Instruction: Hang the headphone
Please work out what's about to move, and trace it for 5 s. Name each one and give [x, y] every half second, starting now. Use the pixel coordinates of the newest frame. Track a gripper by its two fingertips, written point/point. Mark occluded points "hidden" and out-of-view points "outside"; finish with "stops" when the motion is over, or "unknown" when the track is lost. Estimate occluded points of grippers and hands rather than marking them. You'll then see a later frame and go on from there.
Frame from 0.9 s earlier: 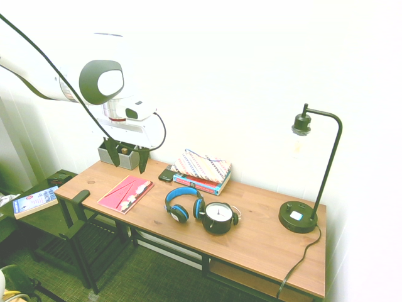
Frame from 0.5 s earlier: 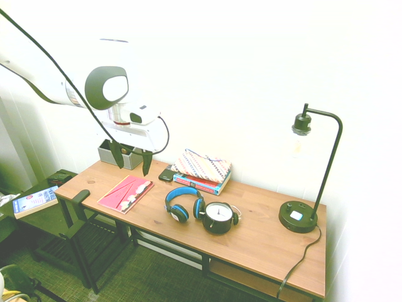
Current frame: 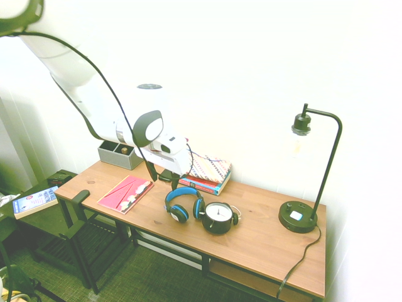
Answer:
blue and black headphones: [185, 204] [185, 204] [185, 204] [186, 204] [190, 203] [175, 198] [134, 186] [81, 189] [60, 218] [64, 230] [69, 235]
gripper: [173, 187]/[156, 179] [184, 193]/[168, 185] [185, 196]/[172, 189] [183, 195]/[176, 191] [179, 193]/[179, 192] [166, 184]/[165, 183] [116, 170]/[115, 170] [60, 176]/[60, 176] [39, 208]/[38, 208] [47, 216]/[46, 216] [55, 225]/[54, 225]

